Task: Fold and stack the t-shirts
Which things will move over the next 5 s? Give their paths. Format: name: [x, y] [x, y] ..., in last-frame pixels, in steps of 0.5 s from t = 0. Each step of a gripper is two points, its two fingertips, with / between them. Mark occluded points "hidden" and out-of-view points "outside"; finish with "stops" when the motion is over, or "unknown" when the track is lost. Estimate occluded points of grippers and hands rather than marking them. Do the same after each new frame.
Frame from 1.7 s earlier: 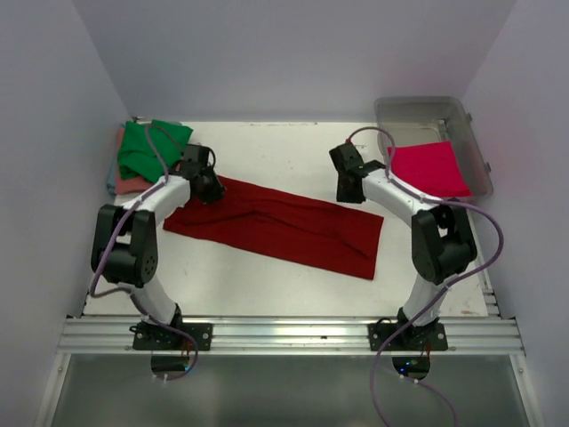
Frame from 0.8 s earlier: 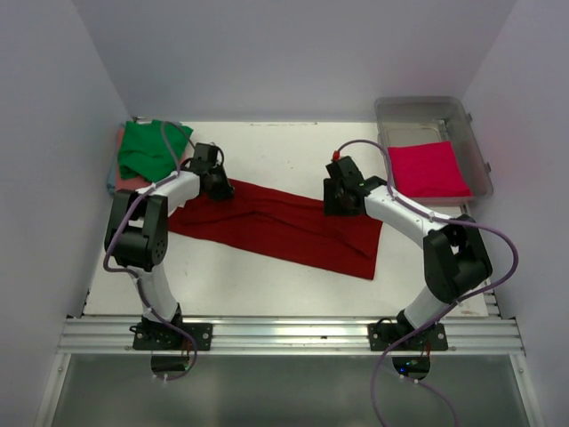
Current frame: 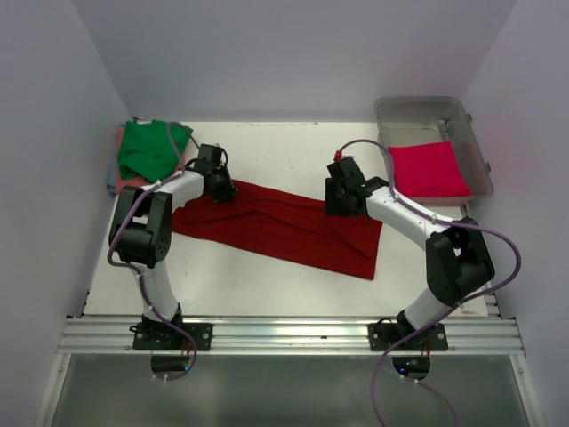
dark red t-shirt: [276, 226] [276, 226] [277, 226] [279, 227] [279, 227] [279, 227] [285, 221] [293, 220] [290, 225] [286, 230] [286, 230]
robot's left gripper: [234, 196]/[234, 196] [233, 199]/[233, 199] [230, 229]/[230, 229] [235, 232]/[240, 230] [227, 207]/[228, 207] [220, 219]/[220, 219] [225, 207]/[225, 207] [251, 174]/[251, 174] [277, 165]/[277, 165] [285, 166]/[285, 166] [251, 123]/[267, 121]
robot's right gripper: [329, 211]/[342, 211] [330, 211]/[343, 211] [330, 211]/[343, 211] [330, 211]/[343, 211] [337, 211]/[337, 211] [344, 227]/[344, 227] [347, 237]/[347, 237] [326, 258]/[326, 258] [288, 284]/[288, 284] [276, 307]/[276, 307] [262, 294]/[279, 283]

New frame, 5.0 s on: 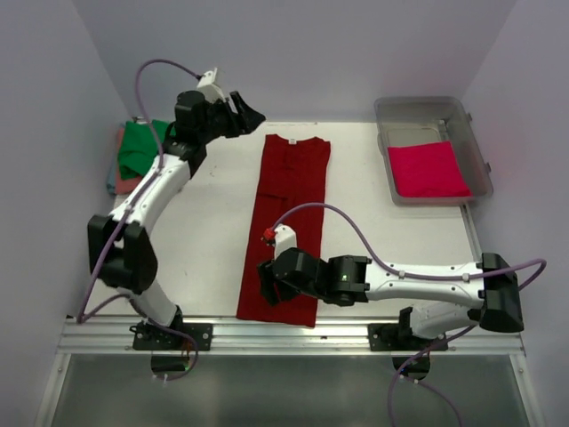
dark red t-shirt: [286, 230] [286, 230] [286, 230] [286, 230] [286, 230] [286, 230] [286, 230] [289, 216] [291, 205] [291, 199] [290, 196]
robot's left gripper: [248, 121]/[264, 118] [221, 203]/[238, 198] [222, 259]/[238, 256] [225, 307]/[240, 303] [230, 315]/[243, 312] [237, 316]/[247, 313] [245, 315]/[245, 315] [250, 285]/[250, 285] [259, 242]/[259, 242] [261, 225]/[261, 225] [242, 165]/[266, 158]
robot's right gripper: [261, 291]/[278, 280] [269, 224]/[278, 221] [296, 269]/[317, 265] [297, 299]/[318, 299] [301, 311]/[317, 313] [304, 316]/[316, 317] [311, 316]/[311, 316] [315, 282]/[315, 282] [326, 249]/[326, 249] [321, 223]/[321, 223] [309, 175]/[330, 179]

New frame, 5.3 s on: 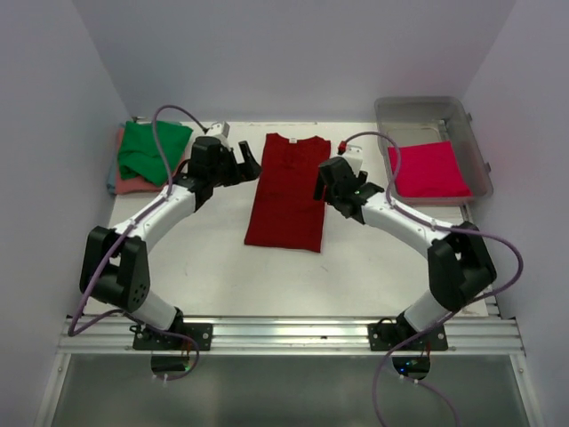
dark red t-shirt: [290, 194] [290, 194] [290, 194] [290, 204] [290, 213] [290, 223] [290, 226] [289, 216] [287, 207] [287, 191] [287, 176]
robot's left gripper: [235, 174]/[260, 169] [241, 237]/[263, 233] [249, 239]/[267, 235] [254, 237]/[268, 233] [259, 245]/[259, 245] [253, 270]/[253, 270] [249, 255]/[249, 255] [258, 203]/[258, 203] [264, 187]/[264, 187] [258, 132]/[275, 127] [260, 140]/[275, 138]
robot's right gripper: [322, 191]/[346, 195] [318, 238]/[340, 241] [309, 243]/[328, 251] [312, 243]/[319, 247] [320, 246]/[320, 246] [327, 264]/[327, 264] [327, 251]/[327, 251] [328, 210]/[328, 210] [326, 192]/[326, 192] [313, 150]/[333, 154] [307, 156]/[307, 156]

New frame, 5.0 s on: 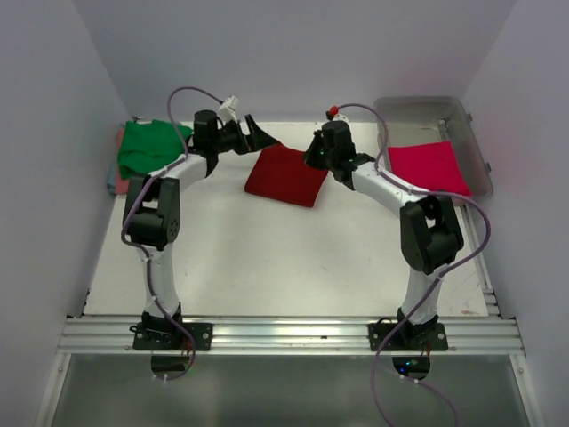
dark red t-shirt: [287, 175] [290, 186] [293, 204] [293, 207] [293, 208] [298, 207] [300, 206] [289, 198] [232, 144] [152, 81] [150, 112]
robot's left gripper: [262, 144]/[276, 141] [268, 175]/[279, 171] [276, 218]/[288, 217] [241, 219]/[264, 214] [243, 232]/[265, 223] [271, 215]/[292, 205] [295, 211]/[297, 210] [289, 216]/[290, 215] [236, 151]/[237, 150] [149, 80]/[150, 78] [147, 158]/[147, 156]
robot's right gripper: [303, 158]/[303, 158] [283, 185]/[283, 185] [301, 213]/[301, 213] [302, 215]/[302, 215] [303, 216]/[303, 216] [303, 216]/[303, 216] [302, 216]/[302, 216] [300, 219]/[304, 220] [313, 201]/[321, 201] [323, 230]/[330, 230] [327, 228]/[336, 228]

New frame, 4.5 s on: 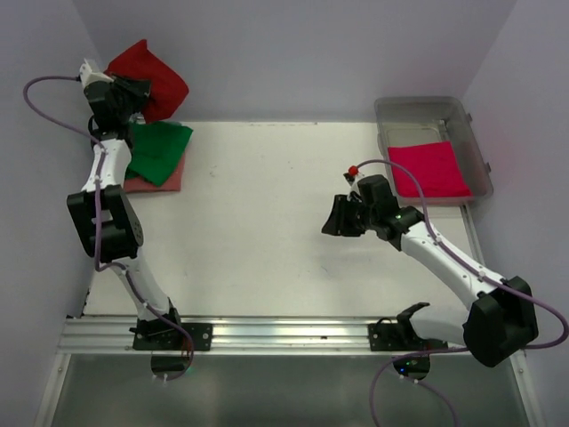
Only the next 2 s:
dark red t-shirt: [148, 81] [150, 115] [153, 148] [149, 149] [145, 149]
robot's left gripper: [146, 85]/[148, 83] [147, 158]/[147, 156] [142, 164]/[143, 144] [140, 156]/[141, 150] [239, 169]/[256, 170]
robot's right gripper: [323, 230]/[331, 230] [327, 228]/[336, 228] [325, 233]/[337, 233] [323, 233]/[335, 232] [346, 193]/[377, 197]

